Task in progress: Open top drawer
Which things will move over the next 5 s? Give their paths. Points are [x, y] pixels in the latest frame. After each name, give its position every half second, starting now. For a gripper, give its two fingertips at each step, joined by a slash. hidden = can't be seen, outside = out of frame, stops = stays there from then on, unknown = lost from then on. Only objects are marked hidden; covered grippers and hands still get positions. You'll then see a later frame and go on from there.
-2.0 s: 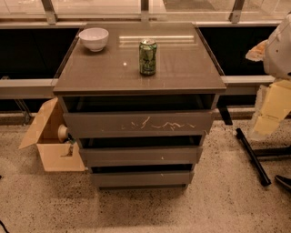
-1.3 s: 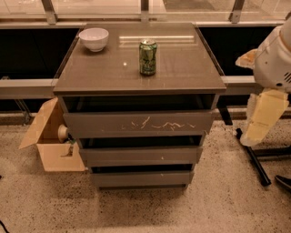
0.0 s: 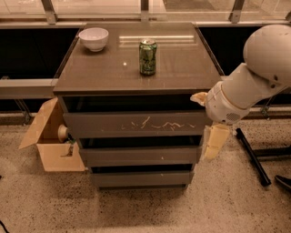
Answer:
scratched gray drawer: [139, 111] [139, 111] [139, 111] [139, 111] [139, 111] [139, 113] [139, 116] stops
robot gripper: [191, 98]/[207, 159] [184, 105]/[202, 159] [181, 109]/[200, 159] [177, 105]/[195, 153] [175, 106]/[190, 146] [174, 110]/[184, 139] [176, 116]/[179, 130] [176, 119]/[180, 132] [176, 120]/[180, 132] [176, 118]/[182, 135] [176, 111]/[189, 145]

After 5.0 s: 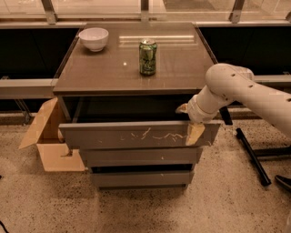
scratched gray drawer: [140, 118] [140, 118] [140, 118] [140, 119] [140, 120] [140, 126] [140, 132] [140, 133] [140, 135] stops
robot gripper: [176, 111]/[189, 145] [173, 106]/[193, 151] [171, 110]/[194, 154] [172, 116]/[190, 153] [173, 122]/[186, 152] [176, 133]/[182, 148] [179, 142]/[184, 151] [179, 143]/[184, 153] [181, 146]/[185, 157] stops

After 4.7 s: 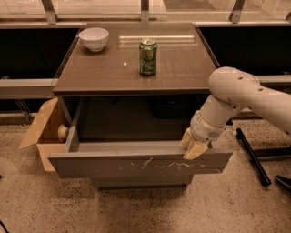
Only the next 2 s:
robot gripper: [181, 147]/[185, 158] [183, 147]/[187, 158] [187, 132]/[202, 163] [194, 111]/[221, 164] [204, 95]/[236, 150]

